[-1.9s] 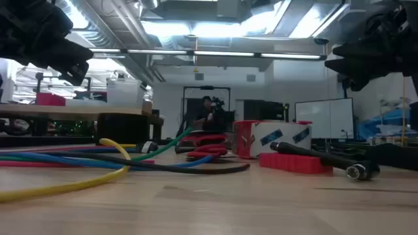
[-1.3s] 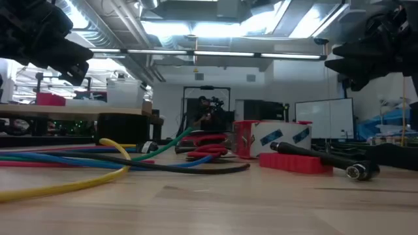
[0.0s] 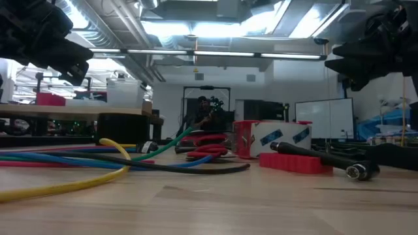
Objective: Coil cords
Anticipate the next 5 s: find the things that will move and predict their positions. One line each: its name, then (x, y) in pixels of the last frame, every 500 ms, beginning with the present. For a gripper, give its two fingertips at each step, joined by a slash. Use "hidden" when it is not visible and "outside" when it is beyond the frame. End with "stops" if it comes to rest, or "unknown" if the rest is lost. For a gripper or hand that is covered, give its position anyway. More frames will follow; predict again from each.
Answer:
robot's left gripper: (91, 59)/(91, 59) (91, 59)/(91, 59) (92, 57)/(91, 57) (102, 60)/(102, 59) (106, 62)/(106, 61) (107, 62)/(106, 61) (107, 57)/(107, 56) outside outside (147, 45)/(147, 42) (169, 87)/(176, 64)
robot's right gripper: (331, 58)/(324, 68) (331, 58)/(324, 68) (332, 57)/(324, 68) (331, 57)/(324, 68) (331, 57)/(324, 68) (331, 55)/(324, 68) (332, 43)/(325, 58) (334, 40)/(325, 55) (334, 39)/(325, 55) (337, 38)/(327, 53) (337, 37)/(327, 53)

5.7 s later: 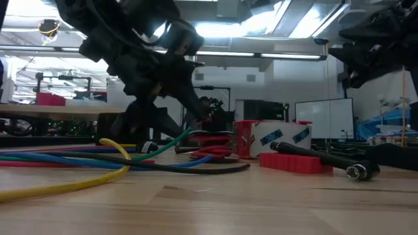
spool of red cord: (213, 147) (218, 146) (223, 146) (228, 134) (229, 73) (229, 28) (222, 39) (221, 42) (225, 42) (237, 39) (242, 39)
robot's left gripper: (183, 142)/(199, 123) (188, 144)/(203, 127) (206, 148)/(219, 132) (213, 126)/(213, 126) (213, 63)/(213, 62) (216, 20)/(216, 19) (210, 34)/(210, 34) (210, 37)/(210, 37) (212, 29)/(212, 28) (228, 31)/(228, 31) (230, 28)/(230, 27)
robot's right gripper: (338, 38)/(328, 53) (339, 37)/(328, 53) (339, 37)/(328, 53) (339, 36)/(328, 52) (332, 35)/(322, 48) (292, 36)/(284, 45) (251, 19)/(242, 27) (247, 4)/(232, 12) (231, 13)/(220, 18) (231, 14)/(220, 19) (237, 15)/(224, 21)

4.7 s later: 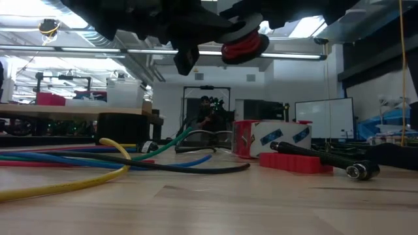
spool of red cord: (242, 39) (242, 40) (240, 40) (237, 28) (237, 27) (237, 28) (237, 25) (237, 19) (236, 20) (236, 19) (236, 24)
robot's left gripper: (229, 31)/(229, 31) (231, 27)/(231, 26) (228, 27)/(228, 26) (223, 12)/(223, 11) (224, 15)/(223, 15) (223, 19)/(223, 18) (225, 14)/(225, 14) (226, 8)/(226, 8) (225, 13)/(225, 13) (223, 15)/(223, 15) (223, 16)/(223, 16)
robot's right gripper: (235, 14)/(223, 21) (236, 16)/(227, 20) (228, 24)/(227, 24) (233, 33)/(231, 34) (244, 19)/(232, 26) (238, 7)/(226, 15) (237, 3)/(225, 12) (231, 8)/(218, 17) (234, 6)/(220, 17) outside/(226, 3) outside

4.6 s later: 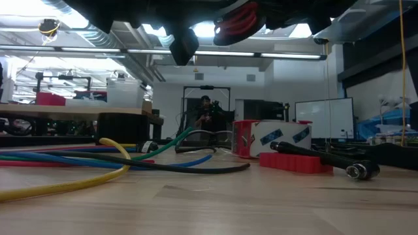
spool of red cord: (236, 19) (235, 26) (234, 33) (233, 26) (234, 24) (235, 19) (236, 17) (237, 14) (238, 12) (240, 7) (241, 4)
robot's left gripper: (223, 16)/(223, 15) (223, 16)/(223, 16) (223, 26)/(222, 25) (217, 16)/(217, 15) (218, 13)/(218, 12) (220, 9)/(220, 9) (222, 11)/(221, 10) (223, 7)/(223, 6) (223, 4)/(223, 3) outside outside
robot's right gripper: outside/(227, 2) outside outside (229, 8)/(223, 13) (230, 9)/(223, 14) (226, 3)/(220, 8) (227, 2)/(220, 8) (225, 3)/(223, 5) outside (213, 3)/(213, 3) (201, 37)/(201, 38)

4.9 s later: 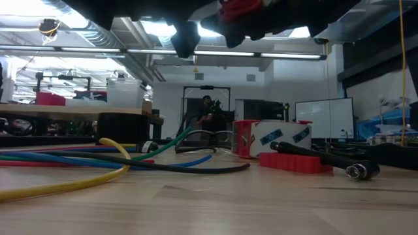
robot's right gripper: (203, 28)/(203, 29) (201, 42)/(201, 42) (203, 43)/(203, 44) (199, 28)/(199, 29) (200, 31)/(200, 41) outside outside outside outside outside outside

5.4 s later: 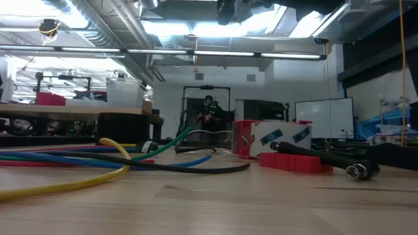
robot's left gripper: outside outside outside (172, 3)/outside outside outside outside outside outside (156, 3)/(156, 3) (157, 15)/(157, 15)
robot's right gripper: outside outside outside outside (193, 8)/(193, 9) (192, 5)/(192, 5) (192, 3)/(192, 4) (192, 3)/(192, 4) (192, 3)/(192, 4) (193, 1)/(193, 2) outside

